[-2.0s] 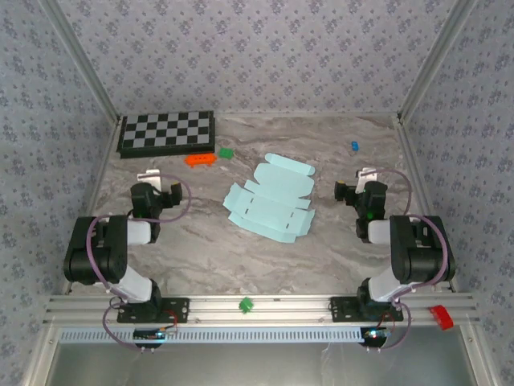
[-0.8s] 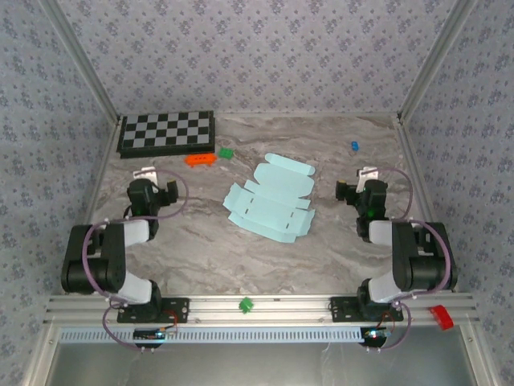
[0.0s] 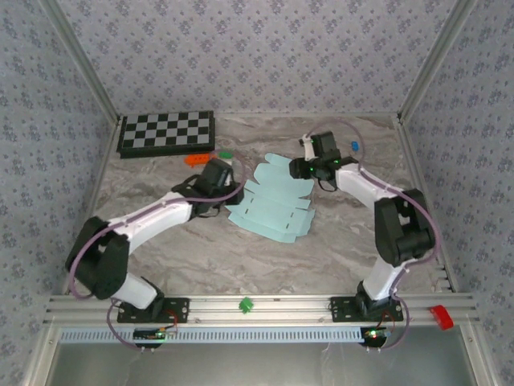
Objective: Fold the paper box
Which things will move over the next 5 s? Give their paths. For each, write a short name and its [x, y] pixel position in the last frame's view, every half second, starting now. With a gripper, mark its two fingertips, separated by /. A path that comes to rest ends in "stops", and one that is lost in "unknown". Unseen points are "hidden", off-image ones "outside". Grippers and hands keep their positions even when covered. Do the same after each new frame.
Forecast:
light blue paper box: [272, 201] [272, 201] [275, 201] [280, 203] [284, 207] [286, 207] [285, 207] [286, 209] stops
robot's left gripper: [231, 191]/[238, 191] [262, 209]/[263, 209] [256, 217]/[257, 217] [254, 202]/[256, 202] [262, 187]/[266, 187] [261, 197]/[264, 198] [259, 212]/[259, 212] [264, 196]/[265, 196] [270, 192]/[272, 192] [267, 173]/[273, 173] [261, 168]/[271, 169]
robot's right gripper: [294, 168]/[306, 166] [288, 178]/[289, 178] [293, 184]/[293, 184] [305, 205]/[307, 205] [291, 217]/[293, 217] [303, 202]/[304, 202] [306, 218]/[306, 218] [296, 226]/[297, 226] [283, 231]/[284, 231] [293, 205]/[294, 205] [290, 205]/[291, 205]

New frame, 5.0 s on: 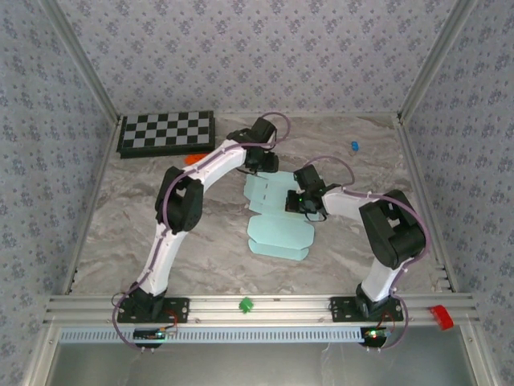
robot's left gripper: [262, 168]/[272, 168] [255, 168]/[267, 168] [253, 171]/[265, 172] [258, 172]/[268, 172] [265, 168]/[275, 169] [271, 168]/[279, 169] [272, 170]/[282, 171] [253, 168]/[267, 169] [234, 192]/[250, 193] [244, 194]/[257, 193] [246, 196]/[258, 195]

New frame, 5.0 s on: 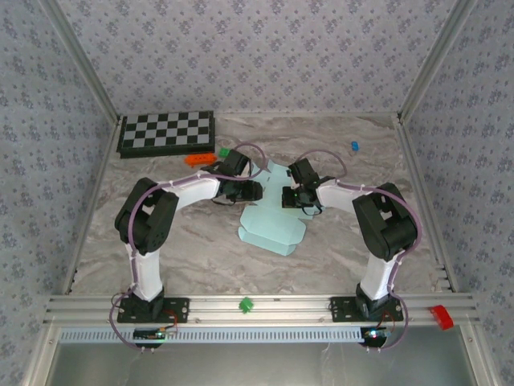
robot's left gripper: [246, 196]/[258, 195] [253, 197]/[263, 196] [259, 199]/[268, 199] [250, 190]/[262, 191] [258, 195]/[260, 195] [269, 210]/[269, 210] [270, 210]/[270, 210] [268, 209]/[268, 209] stops
robot's right gripper: [287, 201]/[287, 201] [287, 201]/[287, 201] [287, 201]/[287, 201] [287, 201]/[288, 201] [291, 187]/[295, 188] [301, 173]/[305, 173] [301, 172]/[307, 171] [297, 170]/[308, 168] [294, 173]/[306, 171] [291, 172]/[302, 170] [292, 174]/[301, 172]

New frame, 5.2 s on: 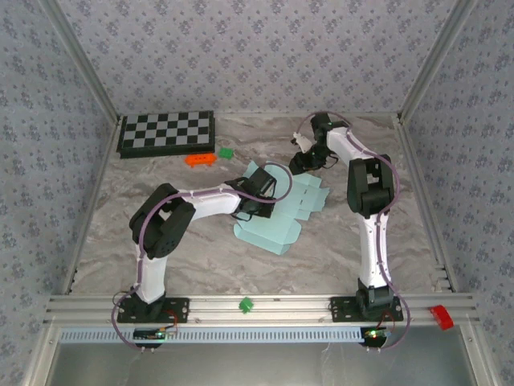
light blue paper box: [279, 205] [279, 205] [277, 204] [274, 202] [274, 197] [273, 196] [271, 198] [271, 196] stops
robot's left gripper: [265, 209]/[266, 209] [265, 209]/[266, 209] [265, 209]/[265, 209] [259, 209]/[260, 209] [241, 213]/[244, 213] [238, 217]/[239, 217] [241, 216]/[241, 216] [246, 213]/[246, 213] [249, 210]/[249, 210] [250, 210]/[251, 210] [253, 210]/[253, 210]
robot's right gripper: [293, 174]/[301, 172] [293, 171]/[299, 169] [297, 171]/[299, 171] [298, 169]/[298, 169] [298, 166]/[298, 166] [296, 164]/[296, 164] [290, 170]/[290, 170] [285, 169]/[285, 169] [281, 173]/[282, 173] stops

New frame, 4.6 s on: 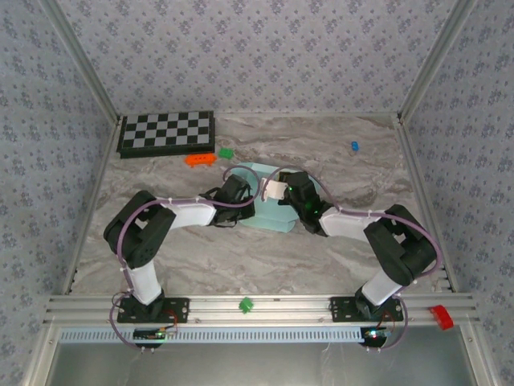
robot's left gripper: [251, 209]/[251, 209] [254, 211]/[255, 211] [237, 191]/[246, 190] [194, 180]/[210, 179] [212, 170]/[224, 172] [224, 173]/[235, 176] [231, 176]/[241, 179] [238, 181]/[248, 185] [242, 177]/[252, 181] [246, 170]/[256, 174] [250, 172]/[259, 176]

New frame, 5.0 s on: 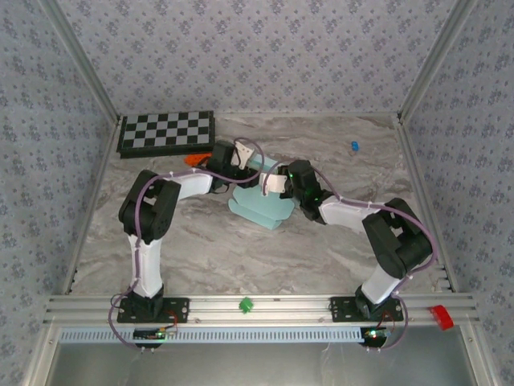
robot's left gripper: [250, 171]/[259, 176] [251, 172]/[258, 175] [248, 177]/[259, 182] [240, 175]/[253, 182] [226, 173]/[237, 177] [227, 178]/[237, 182] [237, 175]/[246, 179] [242, 177]/[251, 181] [245, 176]/[252, 178] [248, 174]/[254, 176] [248, 172]/[256, 174]

